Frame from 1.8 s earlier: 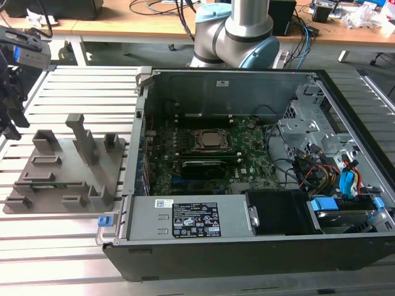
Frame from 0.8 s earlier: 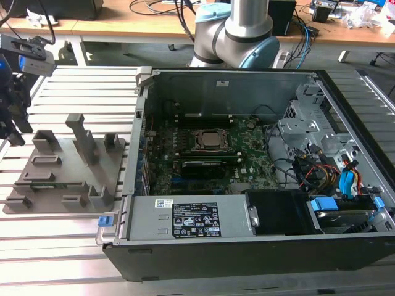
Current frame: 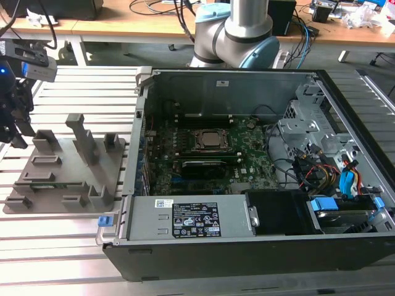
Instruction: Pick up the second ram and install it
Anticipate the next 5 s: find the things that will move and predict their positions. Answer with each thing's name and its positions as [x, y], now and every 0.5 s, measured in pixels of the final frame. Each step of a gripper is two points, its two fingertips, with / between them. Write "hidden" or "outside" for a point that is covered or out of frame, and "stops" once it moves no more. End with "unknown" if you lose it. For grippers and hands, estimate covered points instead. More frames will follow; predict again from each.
black robot gripper: [23, 147]/[31, 136] [25, 150]/[33, 138] [26, 152]/[34, 140] [28, 154]/[36, 141] [29, 156]/[37, 143] [31, 158]/[38, 146] [32, 160]/[40, 148] [34, 162]/[41, 150] [36, 164]/[43, 152] [37, 166]/[44, 154] [39, 169]/[46, 156]

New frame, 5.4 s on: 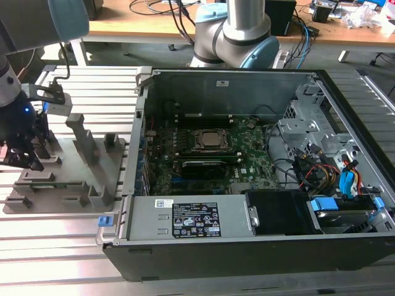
black robot gripper: [40, 170]/[47, 158] [42, 172]/[48, 160] [43, 174]/[50, 163] [44, 176]/[51, 165] [46, 178]/[52, 166] [47, 179]/[54, 168] [48, 180]/[55, 169] [49, 181]/[55, 171] [47, 180]/[54, 169] [45, 177]/[51, 167] [44, 176]/[50, 165]

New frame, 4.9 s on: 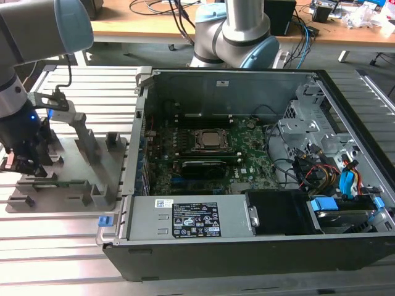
black robot gripper: [43, 176]/[49, 165] [46, 178]/[52, 167] [47, 183]/[52, 172] [50, 188]/[56, 177] [53, 190]/[58, 179] [55, 192]/[60, 180] [56, 191]/[61, 180] [57, 191]/[63, 180] [58, 190]/[62, 180] [57, 189]/[61, 180] [56, 187]/[60, 181]

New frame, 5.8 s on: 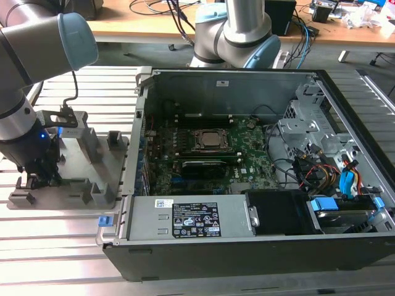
green RAM stick: [53, 183] [53, 183] [53, 183] [51, 180] [48, 176] [45, 173] [42, 169] [39, 165] [36, 161] [34, 157] [31, 153]
black robot gripper: [56, 185]/[57, 181] [56, 185]/[57, 181] [56, 185]/[57, 181] [54, 182]/[55, 179] [51, 179]/[53, 175] [49, 176]/[51, 172] [46, 172]/[48, 169] [43, 169]/[45, 165] [40, 165]/[42, 161] [37, 161]/[39, 157] [34, 157]/[36, 153]

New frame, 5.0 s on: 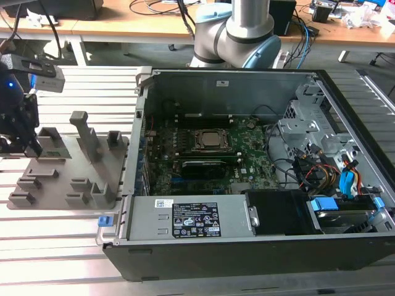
green RAM stick: [31, 153] [29, 149] [26, 144] [23, 139] [20, 134] [16, 129] [12, 122] [5, 111] [2, 107] [3, 105] [12, 105]
black robot gripper: [34, 157]/[36, 153] [31, 152]/[34, 149] [28, 148]/[31, 144] [25, 143]/[28, 139] [22, 138]/[24, 134] [18, 133]/[21, 129] [14, 127]/[16, 123] [6, 116]/[9, 112] [4, 112]/[6, 108] [4, 110]/[7, 107] [14, 110]/[16, 106]

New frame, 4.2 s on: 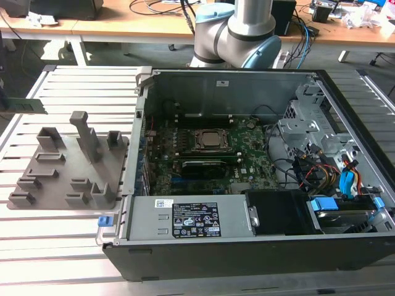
green RAM stick: [1, 105] [7, 105] [16, 105] [31, 105] [42, 105] [52, 105] [67, 105] [75, 105] [83, 105] [96, 105] [110, 105]
black robot gripper: [2, 110]/[5, 107] [8, 110]/[10, 106] [19, 110]/[21, 106] [34, 110]/[36, 106] [46, 110]/[48, 106] [56, 110]/[57, 106] [70, 110]/[72, 106] [78, 110]/[80, 106] [86, 110]/[88, 106] [99, 110]/[100, 106] [114, 110]/[115, 106]

